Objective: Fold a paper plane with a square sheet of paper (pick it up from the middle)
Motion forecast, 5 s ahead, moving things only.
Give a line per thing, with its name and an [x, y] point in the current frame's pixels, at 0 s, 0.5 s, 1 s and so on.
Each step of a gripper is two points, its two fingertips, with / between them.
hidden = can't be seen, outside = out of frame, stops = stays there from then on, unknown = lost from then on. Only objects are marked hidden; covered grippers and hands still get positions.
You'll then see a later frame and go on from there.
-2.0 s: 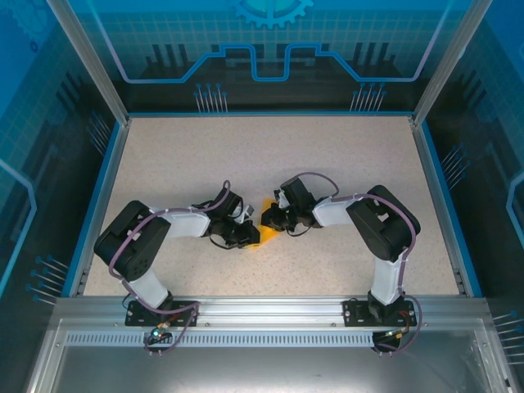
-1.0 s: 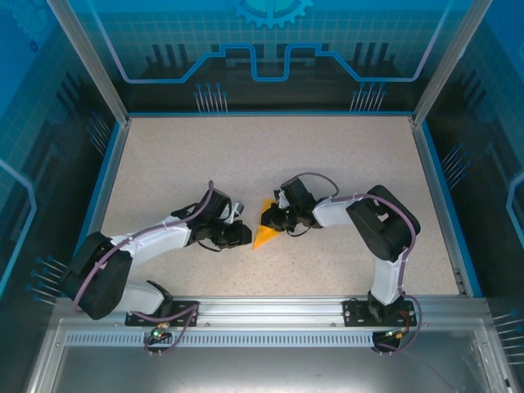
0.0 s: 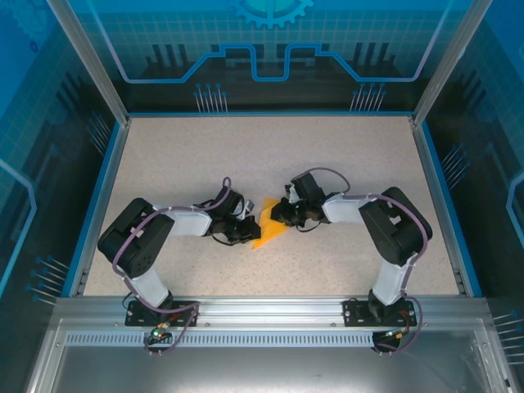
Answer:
robot's right gripper: [271, 218]/[273, 219] [266, 216]/[269, 216] [267, 221]/[269, 222] [278, 211]/[280, 212] [287, 203]/[289, 204] [294, 192]/[296, 193] [268, 215]/[269, 216] [272, 220]/[273, 220] [289, 203]/[290, 204] [292, 198]/[294, 199] [280, 204]/[282, 204]

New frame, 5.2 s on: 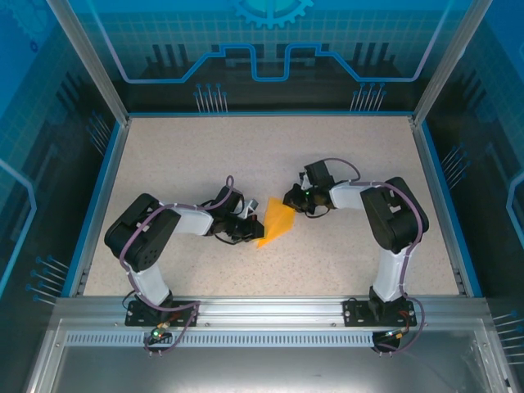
robot's right gripper: [284, 204]/[286, 204] [287, 196]/[288, 197] [266, 210]/[267, 211] [265, 218]/[266, 219] [265, 220]/[267, 221] stops

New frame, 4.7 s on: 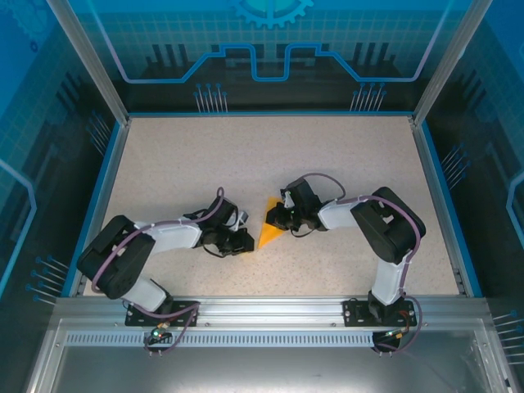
orange folded paper: [278, 218] [278, 218] [278, 218] [278, 218] [278, 218] [277, 218] [275, 217] [275, 219] [282, 227] [282, 235] [267, 237]
robot's left gripper: [251, 250]/[254, 250] [257, 230]/[261, 229] [263, 224]/[266, 223] [264, 224]/[267, 224] [263, 227]/[267, 227] [263, 227]/[267, 227] [263, 227]/[267, 227] [259, 226]/[263, 225] [229, 221]/[236, 219] [207, 223]/[218, 219] [207, 228]/[219, 223]
robot's right gripper: [267, 221]/[268, 222] [275, 209]/[278, 211] [290, 221]/[296, 225] [289, 224]/[295, 227] [286, 221]/[291, 225] [281, 216]/[287, 221] [275, 216]/[280, 219] [275, 216]/[275, 217] [289, 207]/[290, 207] [282, 231]/[286, 229] [246, 234]/[266, 230]

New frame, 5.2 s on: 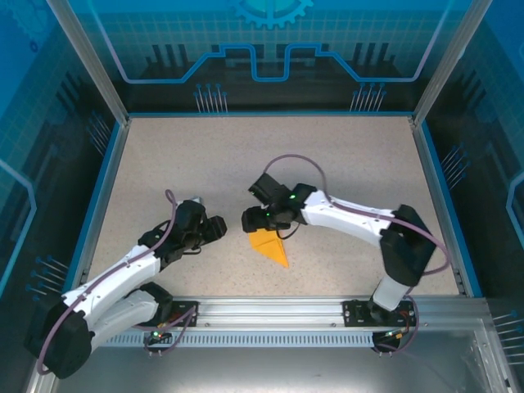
orange folded paper: [265, 236] [265, 236] [267, 236] [269, 237] [271, 237] [273, 237] stops
robot's left gripper: [210, 229]/[222, 225] [215, 233]/[228, 228] [218, 234]/[231, 229] [222, 233]/[234, 228] [225, 234]/[238, 230] [228, 235]/[240, 230] [234, 239]/[246, 234] [238, 240]/[250, 235] [239, 239]/[251, 233] [244, 239]/[257, 234] [255, 239]/[267, 233]
robot's right gripper: [249, 226]/[270, 224] [272, 227]/[280, 229] [264, 231]/[269, 232] [268, 233]/[272, 235] [273, 233]/[278, 235] [276, 226]/[283, 228] [274, 236]/[277, 237] [281, 241]/[285, 243] [270, 241]/[273, 242] [283, 243]/[286, 244] [283, 243]/[286, 244]

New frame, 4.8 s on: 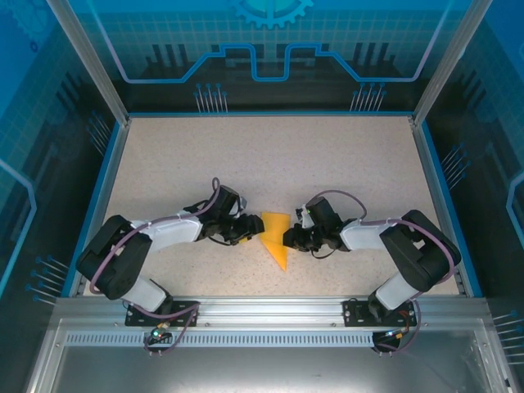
robot's left gripper: [251, 237]/[263, 232] [263, 240]/[272, 236] [270, 235]/[270, 235] stops
robot's right gripper: [283, 243]/[286, 244] [283, 243]/[286, 244] [284, 242]/[287, 243] [289, 233]/[300, 232] [280, 256]/[293, 248] [282, 254]/[296, 246] [284, 254]/[298, 247] [273, 253]/[285, 245] [282, 255]/[295, 247] [277, 261]/[291, 252] [269, 259]/[281, 249]

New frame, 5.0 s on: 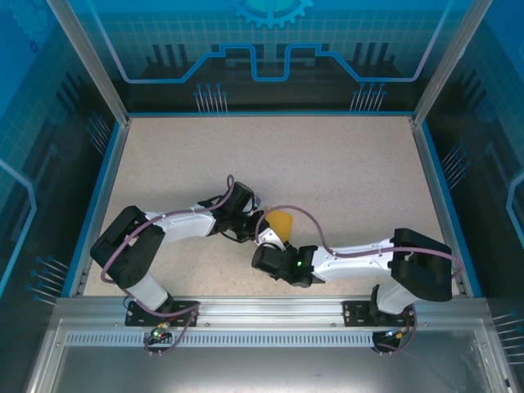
robot's left gripper: [270, 234]/[270, 234] [270, 234]/[270, 234] [270, 234]/[270, 234] [252, 231]/[267, 224] [240, 225]/[256, 216] [251, 228]/[269, 218] [258, 230]/[270, 223] [262, 236]/[272, 230] [268, 234]/[268, 234] stops

